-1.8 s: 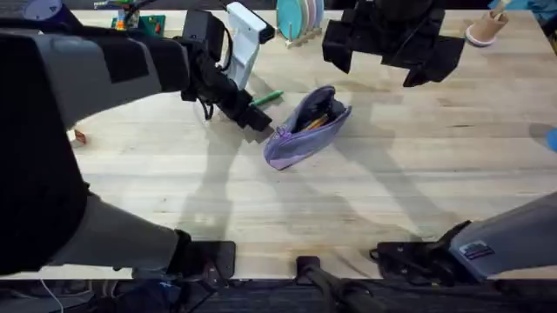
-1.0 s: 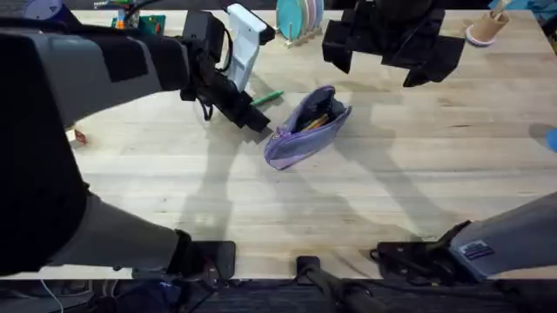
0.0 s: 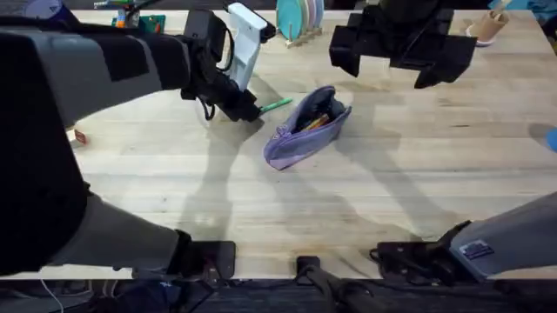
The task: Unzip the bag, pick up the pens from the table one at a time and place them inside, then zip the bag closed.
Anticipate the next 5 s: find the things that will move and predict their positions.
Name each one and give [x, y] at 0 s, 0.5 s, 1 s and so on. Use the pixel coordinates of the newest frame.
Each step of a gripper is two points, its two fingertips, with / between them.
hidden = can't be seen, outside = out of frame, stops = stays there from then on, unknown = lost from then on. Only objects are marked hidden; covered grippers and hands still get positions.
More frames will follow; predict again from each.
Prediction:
green pen: [265, 108] [261, 83] [275, 48] [338, 67] [347, 79] [328, 108] [316, 121] [314, 128] [313, 132] [317, 129] [317, 129]
robot's left gripper: [257, 111]/[257, 111] [252, 83]/[252, 83] [267, 52]/[267, 52] [327, 75]/[327, 75] [332, 83]/[332, 83] [323, 107]/[323, 108] [302, 125]/[302, 125] [284, 117]/[319, 136] [285, 115]/[320, 134] [258, 56]/[297, 89] [227, 64]/[261, 101]
robot's right gripper: [365, 71]/[422, 80] [422, 43]/[486, 63] [455, 28]/[532, 41] [455, 27]/[535, 35] [456, 26]/[536, 34] [456, 26]/[536, 34] [456, 26]/[536, 34] [456, 26]/[536, 34] [456, 26]/[536, 34] [456, 26]/[536, 34] [439, 26]/[518, 31]

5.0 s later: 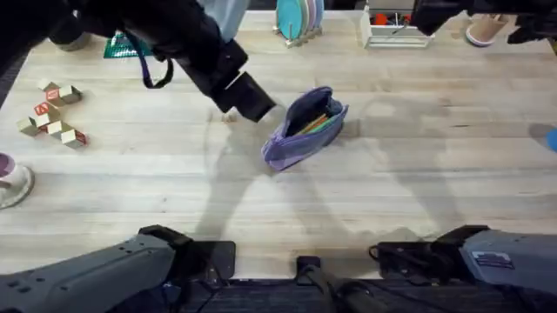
robot's left gripper: [227, 64]/[261, 101] [204, 82]/[235, 117] [194, 91]/[225, 131] [218, 90]/[238, 130] [230, 91]/[243, 127] [208, 95]/[221, 133] stops
robot's right gripper: [439, 26]/[518, 31] [437, 20]/[515, 26] [430, 19]/[505, 26] [386, 24]/[459, 17] [376, 30]/[449, 18] [375, 30]/[447, 19] [330, 66]/[392, 47] [306, 96]/[357, 58] [271, 120]/[312, 79] [264, 121]/[305, 81] [258, 120]/[298, 80]

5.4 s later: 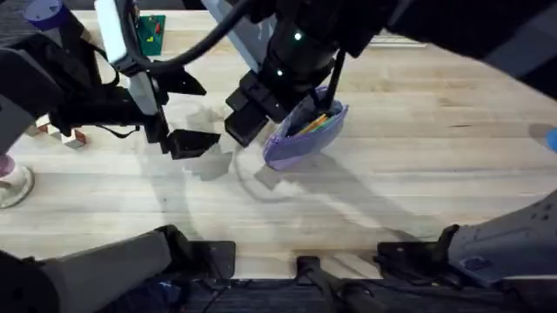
purple zippered pencil bag: [305, 130] [305, 130] [305, 130] [305, 130] [305, 130] [307, 129] [308, 123] [310, 115] [311, 108] [313, 106] [310, 111]
robot's right gripper: [255, 128]/[292, 91] [255, 138]/[288, 104] [258, 147]/[287, 117] [270, 153]/[295, 126] [271, 150]/[295, 126] [275, 144]/[290, 129] [282, 131]/[282, 131] [288, 111]/[288, 111] [295, 95]/[295, 95] [300, 87]/[300, 87] [296, 85]/[303, 80]

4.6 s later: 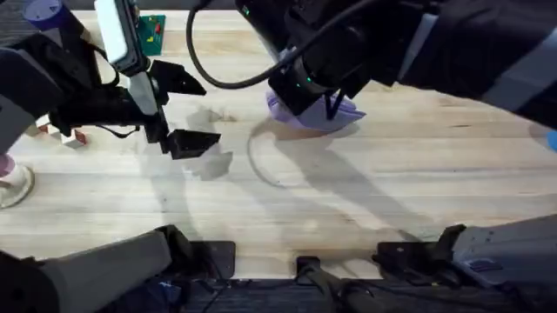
purple zippered pencil bag: [313, 106] [309, 112] [305, 117] stops
robot's right gripper: [301, 86]/[301, 86] [294, 79]/[308, 68] [281, 80]/[325, 47] [255, 91]/[293, 59] [248, 103]/[287, 75] [252, 118]/[290, 93] [252, 129]/[285, 107] [261, 127]/[282, 113] [265, 123]/[274, 117] [269, 120]/[270, 119] [269, 117]/[269, 117]

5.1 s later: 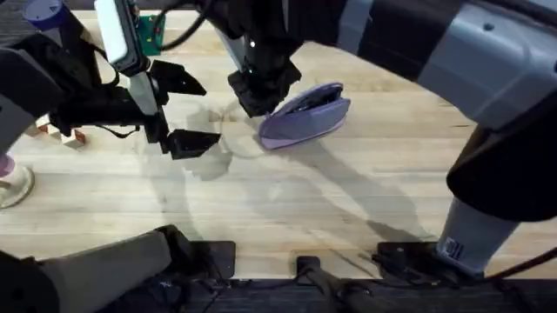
robot's left gripper: [210, 94]/[222, 133] [214, 93]/[227, 132] [238, 98]/[245, 132] [266, 98]/[269, 132] [274, 115]/[274, 115] stops
robot's right gripper: [266, 109]/[266, 109] [268, 104]/[268, 104] [269, 104]/[269, 104] [269, 104]/[269, 104] [269, 103]/[269, 103] [274, 100]/[275, 100] [318, 77]/[318, 77] [386, 54]/[386, 54] [374, 39]/[390, 38] [381, 11]/[433, 5] [398, 29]/[452, 20]

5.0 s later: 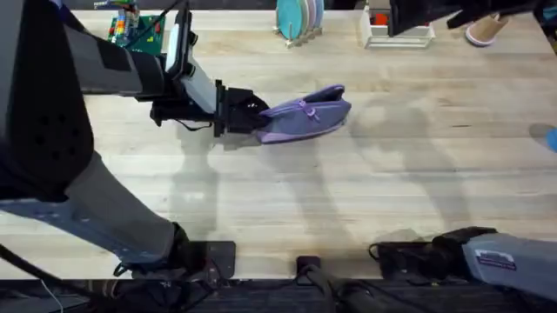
robot's right gripper: [398, 29]/[452, 20] [364, 55]/[411, 40] [351, 64]/[397, 43] [340, 71]/[383, 51] [311, 107]/[349, 92] [294, 122]/[329, 110] [284, 123]/[320, 112] [289, 111]/[315, 103] [296, 109]/[308, 106] [302, 108]/[302, 107] [306, 105]/[306, 105]

